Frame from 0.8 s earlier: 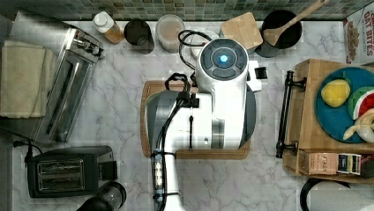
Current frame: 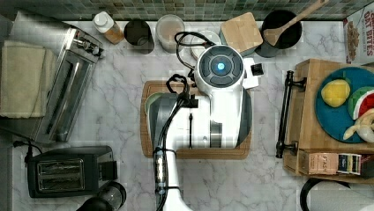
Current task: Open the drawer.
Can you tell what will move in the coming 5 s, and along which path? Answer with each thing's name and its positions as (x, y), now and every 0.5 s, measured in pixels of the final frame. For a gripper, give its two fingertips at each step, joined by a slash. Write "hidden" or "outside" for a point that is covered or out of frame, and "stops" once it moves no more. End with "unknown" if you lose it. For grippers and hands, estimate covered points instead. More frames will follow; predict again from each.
gripper: (227, 97)/(202, 81) (241, 104)/(215, 96) (266, 104)/(241, 95) (297, 105)/(269, 97) (304, 106)/(276, 99) (306, 109)/(277, 103) (307, 108)/(280, 101) (300, 117)/(274, 109) (294, 114)/(269, 107) (289, 114)/(265, 108) (288, 114)/(265, 107)

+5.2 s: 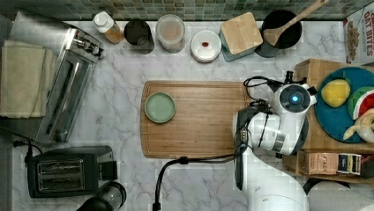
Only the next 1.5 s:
wooden drawer with black handle: (331, 121) (330, 121) (313, 118) (276, 113)
gripper: (288, 114)/(265, 106) (287, 114)/(264, 106) (270, 111)/(248, 101) (232, 106)/(211, 98)

